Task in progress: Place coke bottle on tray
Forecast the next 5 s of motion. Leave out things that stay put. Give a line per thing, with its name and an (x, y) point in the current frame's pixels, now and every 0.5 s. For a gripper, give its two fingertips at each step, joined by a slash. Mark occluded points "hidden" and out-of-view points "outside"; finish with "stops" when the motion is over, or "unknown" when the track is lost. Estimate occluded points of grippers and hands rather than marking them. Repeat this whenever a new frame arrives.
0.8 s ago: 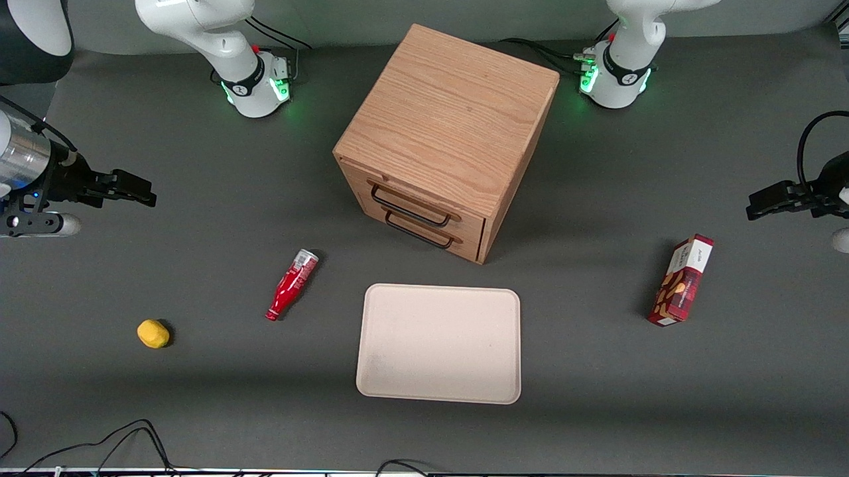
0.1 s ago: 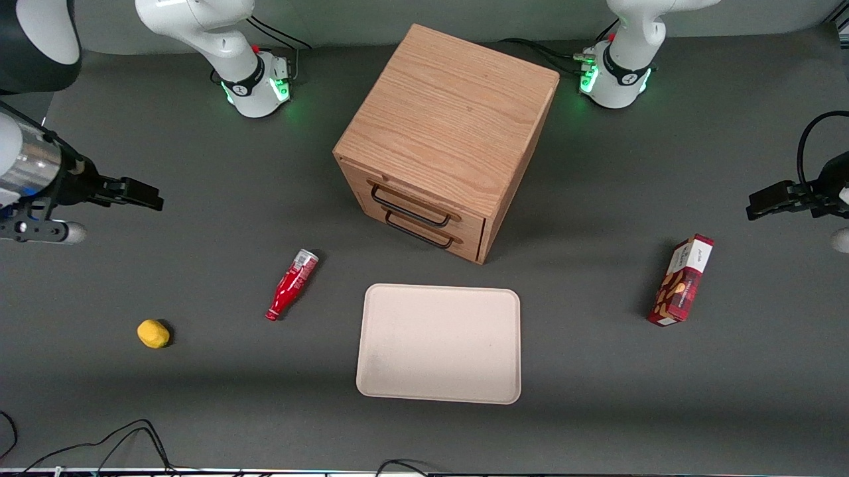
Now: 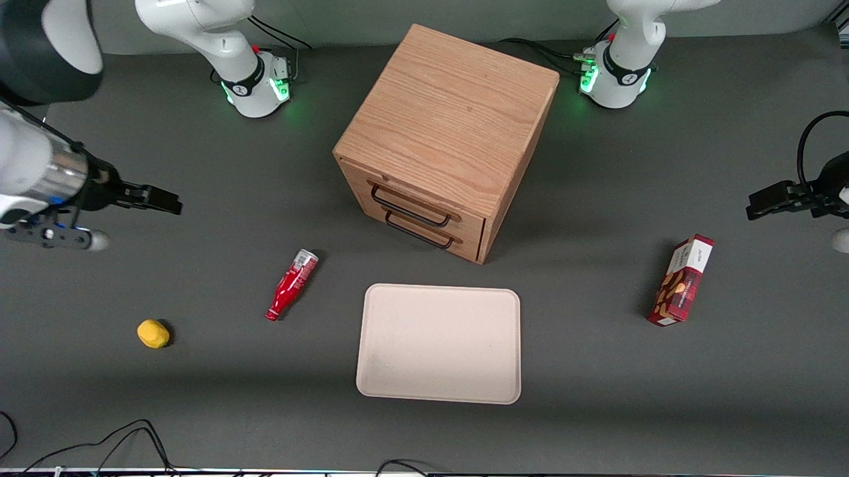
red coke bottle: (292, 284) (292, 284) (292, 284) (292, 284) (292, 284) (292, 284) (294, 285) (291, 287) (262, 280) (209, 255) (211, 254)
gripper: (136, 204)/(181, 210) (228, 243)/(267, 259) (265, 264)/(297, 281) (276, 266)/(304, 284) (285, 273)/(311, 291) (285, 273)/(312, 292) (291, 278)/(307, 289) (291, 279)/(307, 289) (261, 272)/(278, 285) (206, 245)/(228, 258) (197, 240)/(223, 251)

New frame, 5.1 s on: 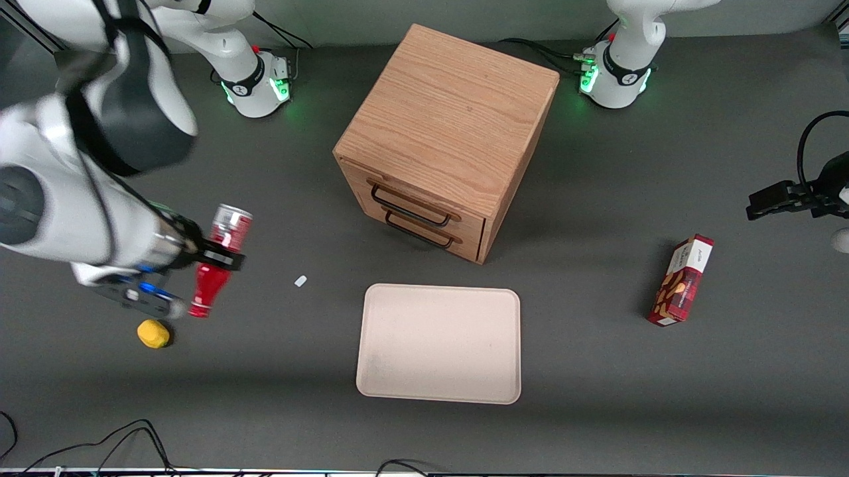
red coke bottle: (219, 258) (332, 302) (368, 329) (374, 337) stops
gripper: (212, 247)/(237, 257) (335, 299)/(358, 304) (357, 322)/(379, 324) (367, 331)/(388, 332) (369, 335)/(389, 336) (360, 338)/(396, 340) (360, 338)/(395, 340) (357, 339)/(393, 340) (318, 313)/(359, 317) (228, 231)/(272, 237) (110, 191)/(157, 188)

